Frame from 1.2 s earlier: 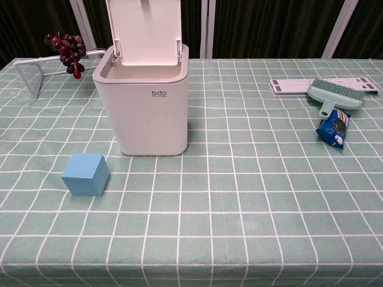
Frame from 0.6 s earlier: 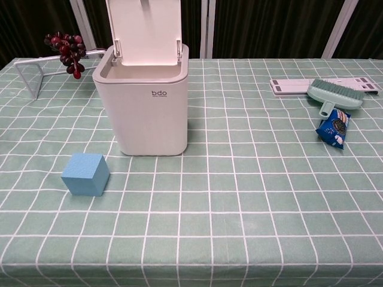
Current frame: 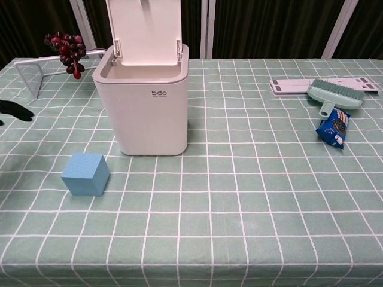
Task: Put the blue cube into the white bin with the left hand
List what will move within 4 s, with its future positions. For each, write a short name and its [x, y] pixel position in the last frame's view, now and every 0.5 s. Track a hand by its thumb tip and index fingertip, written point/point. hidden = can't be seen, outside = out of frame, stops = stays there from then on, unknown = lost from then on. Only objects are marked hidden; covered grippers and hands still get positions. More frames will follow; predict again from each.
blue cube: [86, 175] [86, 175] [86, 175] [85, 172] [56, 149] [37, 82] [75, 19] [140, 25] hidden
left robot hand: [0, 188]/[34, 115] [38, 196]/[75, 132] [62, 195]/[95, 140] [75, 186]/[101, 144] [48, 159]/[67, 128] [26, 92]/[45, 62] [67, 26]/[84, 0] [131, 35]/[146, 0] [112, 51]/[141, 0]

